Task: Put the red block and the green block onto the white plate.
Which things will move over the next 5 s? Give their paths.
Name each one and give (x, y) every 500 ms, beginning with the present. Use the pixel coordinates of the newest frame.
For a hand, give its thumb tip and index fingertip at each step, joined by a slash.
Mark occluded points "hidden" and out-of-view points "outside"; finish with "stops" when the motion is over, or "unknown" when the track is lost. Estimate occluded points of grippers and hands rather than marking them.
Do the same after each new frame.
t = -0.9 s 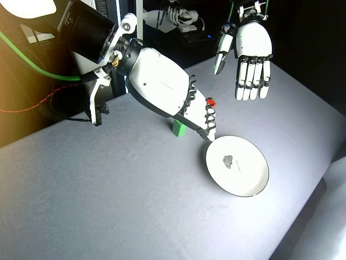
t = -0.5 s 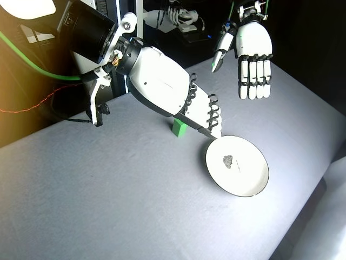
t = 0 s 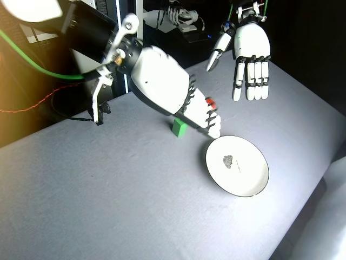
left robot hand: (187, 103)/(213, 122) (180, 105)/(198, 118) (185, 107)/(208, 120) (190, 109)/(218, 122) (193, 110)/(223, 123) (191, 111)/(219, 122) (190, 114)/(214, 125) (187, 118)/(207, 129) (186, 120)/(200, 132) (182, 121)/(192, 134) (180, 122)/(187, 133)
right robot hand: (208, 70)/(236, 100) (201, 80)/(222, 105) (202, 87)/(222, 108) (203, 95)/(222, 111) (203, 101)/(220, 112) (201, 102)/(217, 113) (200, 104)/(215, 117) (199, 105)/(213, 120) (199, 105)/(212, 122) (198, 105)/(212, 123) (201, 106)/(211, 120)

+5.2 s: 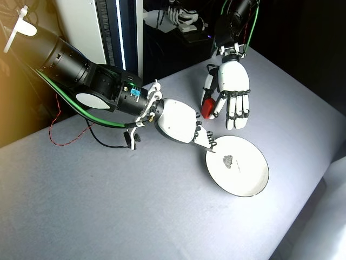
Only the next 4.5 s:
red block: (208, 108) (210, 108) hidden hidden hidden (256, 146) hidden hidden hidden (247, 171)
left robot hand: (179, 122)/(187, 133) (187, 122)/(196, 133) (216, 130)/(228, 142) (224, 142)/(237, 153) (225, 153)/(237, 165) (230, 154)/(246, 172) (241, 142)/(268, 173) (234, 137)/(263, 165) (222, 133)/(252, 155) (210, 129)/(241, 145)
right robot hand: (203, 106)/(211, 118) (205, 106)/(212, 119) (218, 107)/(227, 119) (230, 119)/(240, 131) (241, 133)/(252, 146) (246, 142)/(269, 159) (243, 140)/(292, 170) (229, 119)/(272, 151) (212, 93)/(240, 125) (195, 67)/(209, 99)

